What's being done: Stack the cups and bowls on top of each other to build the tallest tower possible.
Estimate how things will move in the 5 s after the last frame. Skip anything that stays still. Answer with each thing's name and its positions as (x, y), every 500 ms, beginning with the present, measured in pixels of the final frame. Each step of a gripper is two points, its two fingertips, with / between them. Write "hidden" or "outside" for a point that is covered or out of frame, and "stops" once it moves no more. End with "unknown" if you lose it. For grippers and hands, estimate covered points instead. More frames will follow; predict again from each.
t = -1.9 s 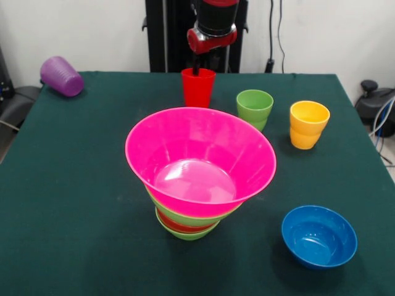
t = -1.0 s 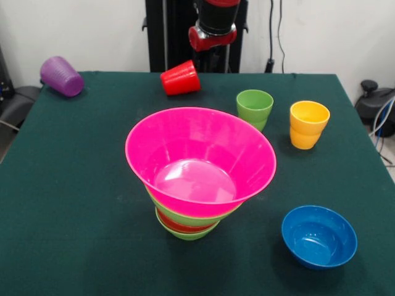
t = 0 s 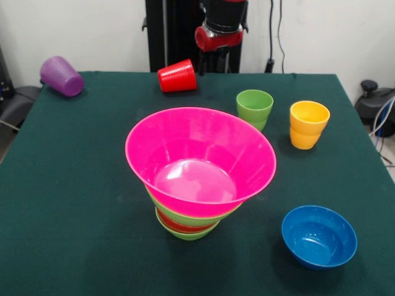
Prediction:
gripper: (220, 69)/(207, 73) (213, 71)/(200, 75) (205, 73)/(192, 76) (198, 68)/(186, 70) (197, 63)/(187, 65) (186, 56)/(176, 57) (177, 51)/(166, 51) (179, 53)/(168, 52) (189, 58)/(177, 57) (200, 61)/(187, 61) (204, 61)/(191, 61)

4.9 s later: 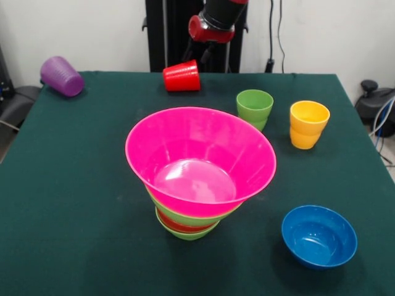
gripper: (204, 61)/(190, 61) (207, 59)/(195, 59) (201, 55)/(190, 54) (183, 56)/(173, 54) (178, 61)/(166, 58) (183, 70)/(169, 68) (207, 77)/(191, 75) (223, 80)/(206, 78) (239, 87)/(221, 86) (254, 89)/(236, 90) (261, 87)/(243, 88)

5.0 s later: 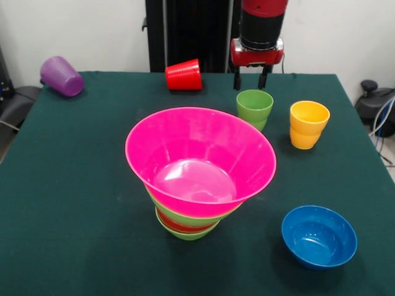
green plastic cup: (254, 110) (254, 110) (254, 110) (254, 110) (254, 110) (254, 110) (254, 110) (254, 109) (250, 108) (246, 107) (244, 107)
gripper: (261, 87)/(243, 88) (263, 87)/(246, 88) (263, 85)/(245, 86) (260, 79)/(243, 80) (262, 80)/(244, 81) (263, 88)/(244, 89) (264, 92)/(245, 93) (265, 95)/(247, 96) (261, 101)/(242, 102) (257, 102)/(239, 103) (256, 103)/(237, 104)

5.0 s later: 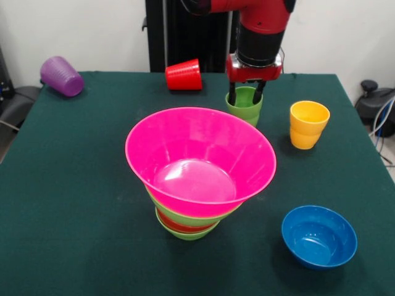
gripper: (256, 103)/(237, 104) (254, 103)/(236, 104) (253, 103)/(235, 104) (254, 104)/(236, 105) (255, 105)/(236, 106) (255, 105)/(237, 107) (257, 108)/(238, 109) (256, 109)/(238, 110) (255, 110)/(237, 111) (253, 112)/(236, 112) (251, 115)/(234, 115)

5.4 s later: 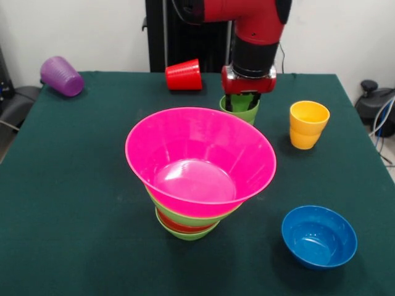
green plastic cup: (239, 110) (237, 111) (236, 111) (238, 110) (240, 110) (247, 110) stops
gripper: (251, 116)/(232, 117) (249, 116)/(230, 117) (249, 116)/(230, 118) (250, 116)/(231, 117) (253, 114)/(234, 115) (260, 99)/(241, 99) (269, 66)/(249, 66) (269, 58)/(249, 58) (263, 64)/(243, 64) (256, 76)/(238, 77) (255, 85)/(237, 86)

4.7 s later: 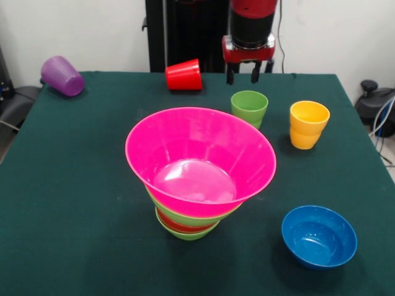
gripper: (254, 81)/(236, 82) (255, 88)/(238, 89) (249, 94)/(232, 96) (242, 98)/(225, 100) (237, 98)/(220, 99) (234, 99)/(216, 100) (232, 97)/(214, 98) (233, 96)/(214, 96) (234, 93)/(216, 94) (237, 87)/(218, 87) (245, 81)/(225, 80)

